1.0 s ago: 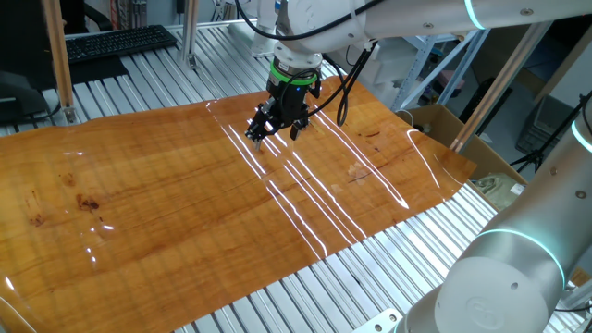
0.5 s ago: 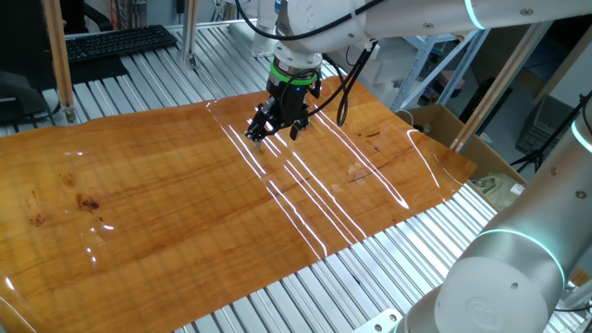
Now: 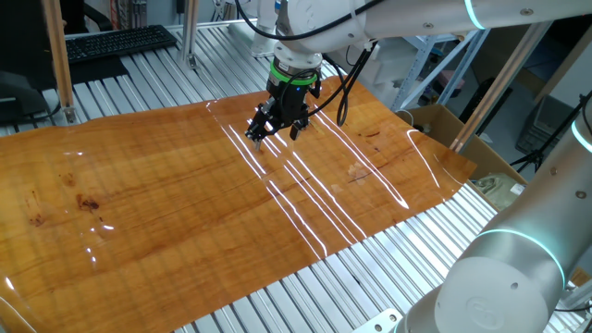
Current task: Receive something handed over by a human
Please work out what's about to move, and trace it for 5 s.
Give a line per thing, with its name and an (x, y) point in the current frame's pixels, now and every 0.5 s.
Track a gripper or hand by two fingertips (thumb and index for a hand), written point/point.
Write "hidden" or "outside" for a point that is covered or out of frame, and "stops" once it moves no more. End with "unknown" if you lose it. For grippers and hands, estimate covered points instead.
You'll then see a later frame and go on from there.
blue plastic tube: hidden hidden hidden hidden hidden hidden (313, 253) (292, 212) (292, 186) (294, 185) (295, 183)
human hand: outside outside outside outside outside outside (320, 258)/(306, 280) (297, 208)/(288, 230) (299, 185)/(292, 204) (301, 179)/(292, 199) (306, 176)/(290, 199)
gripper: (255, 148)/(291, 138) (256, 150)/(290, 140) (265, 154)/(282, 149) (266, 156)/(280, 151) (266, 157)/(281, 153) (267, 160)/(281, 156) (268, 163)/(283, 159) (272, 169)/(287, 165) (270, 177)/(294, 171) stops

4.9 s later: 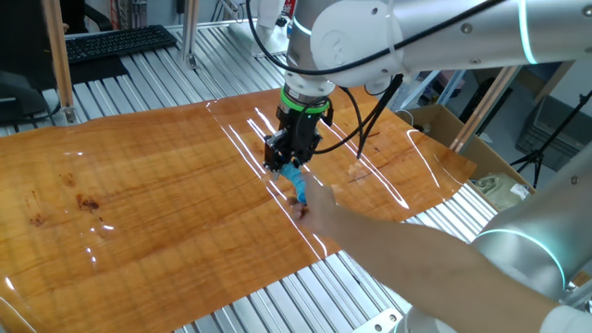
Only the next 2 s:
blue plastic tube: (295, 183) (296, 180) (285, 171) (276, 160) (274, 155)
gripper: (274, 178)/(290, 173) (274, 176)/(290, 172) (263, 168)/(279, 164) (255, 159)/(271, 154) (253, 154)/(268, 149)

